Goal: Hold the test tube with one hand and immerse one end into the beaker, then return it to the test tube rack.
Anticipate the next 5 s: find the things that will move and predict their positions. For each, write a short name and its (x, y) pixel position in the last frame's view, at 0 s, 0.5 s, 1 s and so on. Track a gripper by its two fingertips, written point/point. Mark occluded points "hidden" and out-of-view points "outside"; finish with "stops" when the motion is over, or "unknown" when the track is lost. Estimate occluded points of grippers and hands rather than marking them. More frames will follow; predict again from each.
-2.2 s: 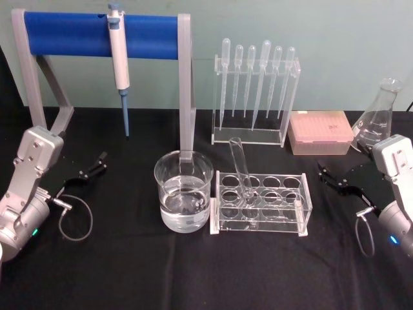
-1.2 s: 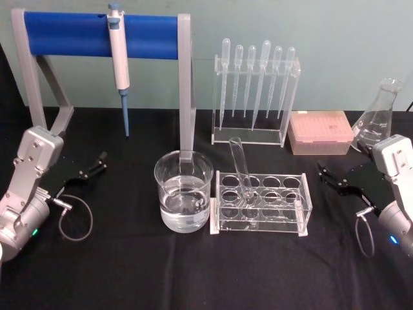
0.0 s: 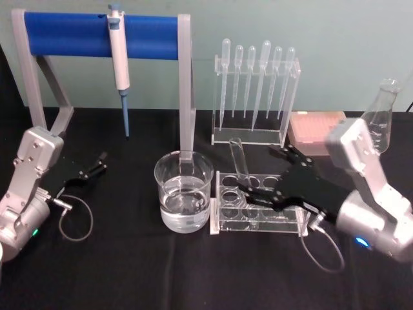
clear glass test tube: (244, 182) (244, 182) (244, 182) (247, 180) (258, 145) (260, 141) stops
robot's right gripper: (240, 186)/(269, 152) (216, 178)/(242, 147) (223, 165)/(237, 150) (232, 157)/(239, 150) (250, 116)/(258, 110) stops

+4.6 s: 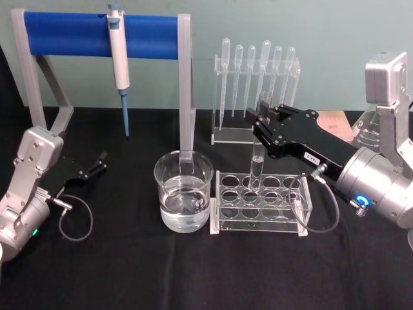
clear glass test tube: (260, 141) (260, 141) (260, 141) (260, 141) (250, 139) (226, 132) (201, 126) (188, 137) (188, 166) (186, 174) (186, 174)
robot's right gripper: (250, 117)/(258, 111) (250, 117)/(258, 111) (250, 117)/(258, 111) (250, 117)/(258, 111) (250, 117)/(258, 111) (247, 106)/(256, 100) (193, 78)/(202, 72) (173, 120)/(180, 114) (175, 151)/(182, 144) (173, 157)/(180, 150) (173, 156)/(180, 149)

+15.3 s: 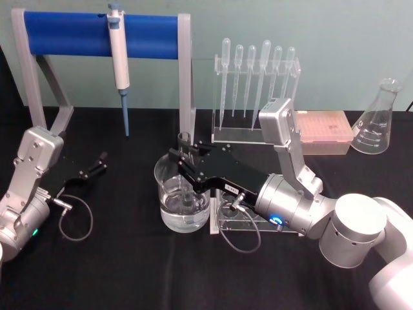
clear glass test tube: (187, 174) (184, 166) (190, 128) (217, 131) (249, 146) (251, 160) (247, 171) (246, 179) stops
robot's right gripper: (173, 156)/(180, 149) (172, 151)/(179, 144) (171, 103)/(179, 95) (228, 91)/(236, 84) (243, 126)/(251, 120) (239, 137)/(246, 131) (233, 152)/(240, 145) (229, 161)/(240, 151) (251, 192)/(276, 169) (334, 160)/(376, 148) (332, 164)/(373, 155)

